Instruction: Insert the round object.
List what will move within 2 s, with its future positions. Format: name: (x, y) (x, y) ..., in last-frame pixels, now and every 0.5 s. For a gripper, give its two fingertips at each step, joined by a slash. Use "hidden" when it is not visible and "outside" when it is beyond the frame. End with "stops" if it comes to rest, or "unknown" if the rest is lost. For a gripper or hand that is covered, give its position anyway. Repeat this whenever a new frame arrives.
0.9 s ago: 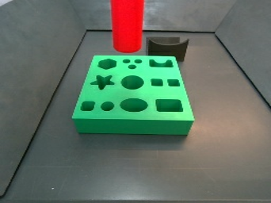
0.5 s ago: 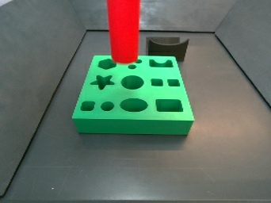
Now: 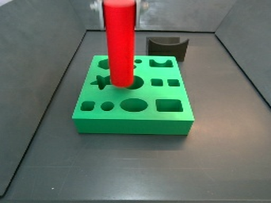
red cylinder: (121, 45) (123, 50) (128, 54) (132, 57) (136, 63)
robot gripper: (104, 29)/(137, 28) (107, 36)/(138, 35) (113, 41)/(142, 40) (118, 46)/(147, 45) (122, 53)/(150, 53)

